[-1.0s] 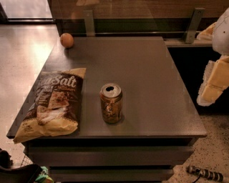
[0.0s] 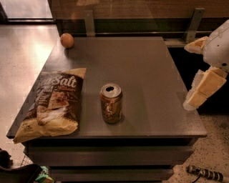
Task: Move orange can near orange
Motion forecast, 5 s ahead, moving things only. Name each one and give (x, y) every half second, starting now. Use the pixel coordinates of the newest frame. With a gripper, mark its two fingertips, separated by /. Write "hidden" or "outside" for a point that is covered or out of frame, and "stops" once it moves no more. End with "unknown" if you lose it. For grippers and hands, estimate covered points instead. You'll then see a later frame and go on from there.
white gripper with yellow fingers: (185, 48)/(186, 107) (168, 60)/(166, 112) (152, 67)/(149, 117) (143, 69)/(139, 119) (142, 69)/(138, 119) (138, 71)/(133, 122) (129, 79)/(122, 128) (121, 80)/(115, 130) (117, 77)/(112, 129) (110, 84)/(105, 118) (102, 89)/(102, 110)

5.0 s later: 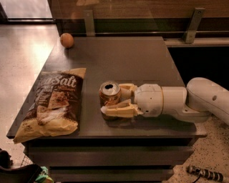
orange soda can: (110, 101) (110, 100) (110, 99) (119, 79) (123, 59) (123, 43) (115, 35) (108, 26) (97, 28) (92, 33) (87, 37)
white gripper with yellow fingers: (102, 89)/(102, 110) (102, 88)/(101, 109) (102, 86)/(102, 107) (110, 68)/(111, 85) (115, 50)/(116, 63) (115, 35)/(116, 46) (108, 27)/(108, 37) (101, 20)/(101, 28) (91, 22)/(90, 29) (86, 27)/(85, 34) (81, 31)/(80, 38)

